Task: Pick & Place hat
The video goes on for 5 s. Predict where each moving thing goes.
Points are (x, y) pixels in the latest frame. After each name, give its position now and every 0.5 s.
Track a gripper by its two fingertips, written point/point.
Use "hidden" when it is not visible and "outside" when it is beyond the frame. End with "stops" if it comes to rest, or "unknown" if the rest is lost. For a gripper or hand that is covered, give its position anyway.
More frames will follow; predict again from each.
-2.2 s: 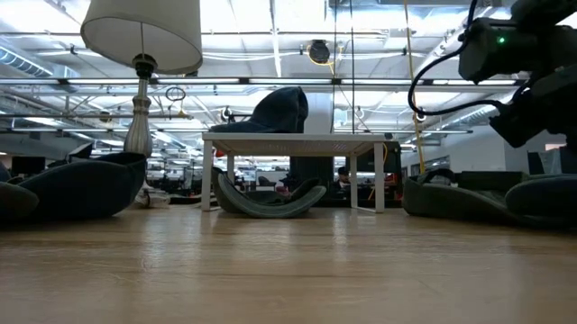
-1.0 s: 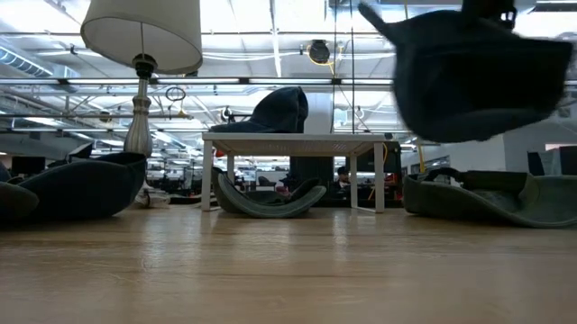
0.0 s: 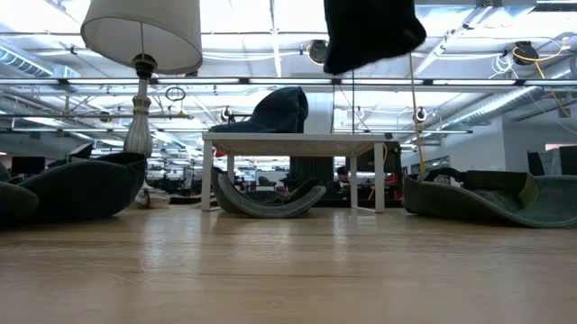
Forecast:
navy baseball cap: (371, 25) (347, 9) (312, 9) hidden hidden hidden hidden hidden hidden hidden hidden

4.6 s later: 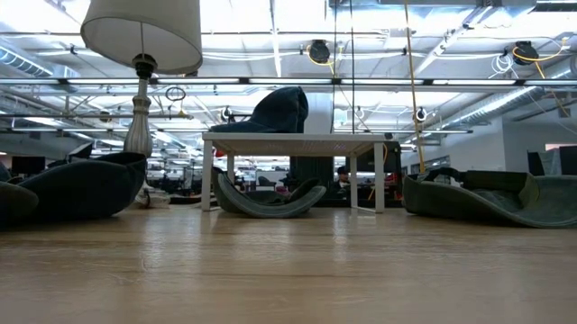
navy baseball cap: hidden hidden hidden hidden hidden hidden hidden (262, 31) (263, 65) (254, 86) (243, 99)
robot's right gripper: outside outside outside outside outside outside outside outside (255, 27)/(255, 29) (256, 37)/(257, 39) (251, 59)/(252, 61)

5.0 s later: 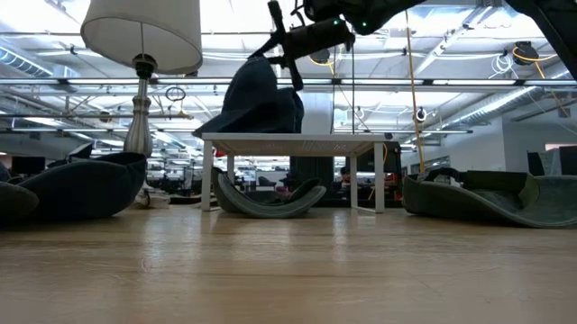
navy baseball cap: (243, 99) (259, 94) (262, 103) (263, 111) stops
blue denim baseball cap: (268, 114) (278, 114) (282, 116) stops
robot's left gripper: outside outside outside outside outside outside outside (102, 62)/(137, 53) (76, 112)/(116, 115) (72, 141)/(110, 151) (59, 162)/(95, 177)
robot's right gripper: (251, 59)/(252, 61) (266, 60)/(267, 61) (283, 108)/(284, 110) (281, 93)/(290, 103) (293, 85)/(306, 98) (321, 27)/(331, 43) outside outside stops

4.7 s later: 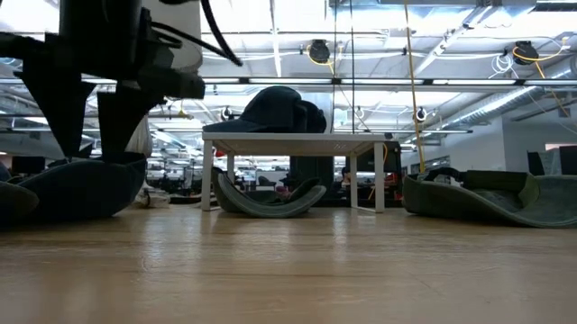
navy baseball cap: (78, 187) (78, 187) (78, 187) (76, 186) (75, 172) (78, 139) (82, 107) hidden hidden hidden hidden
robot's left gripper: (68, 151)/(106, 162) (56, 164)/(92, 179) (55, 164)/(91, 179) (44, 161)/(77, 177) (57, 168)/(61, 170) (60, 128)/(62, 129) (57, 52)/(58, 52) outside outside outside outside

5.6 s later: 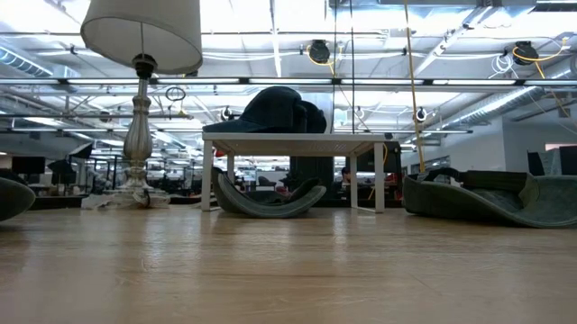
navy baseball cap: hidden hidden hidden hidden hidden hidden hidden (307, 1) (288, 5) (267, 12) (260, 25)

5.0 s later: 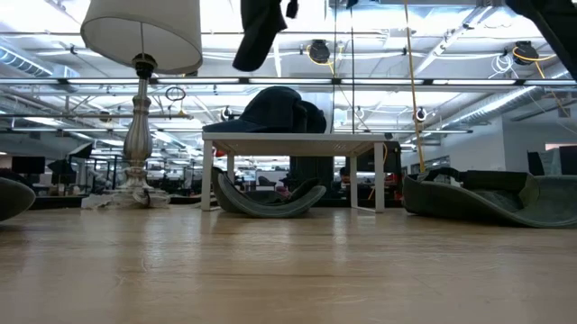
navy baseball cap: (260, 25) (249, 52) (245, 77) (257, 88) (260, 92) (262, 94) stops
robot's right gripper: outside (250, 1)/(250, 1) (251, 22)/(251, 22) (280, 53)/(280, 53) (292, 81)/(292, 81) (300, 96)/(300, 96) (296, 94)/(301, 102) (293, 82)/(302, 100) (314, 60)/(322, 78) outside/(341, 10) outside

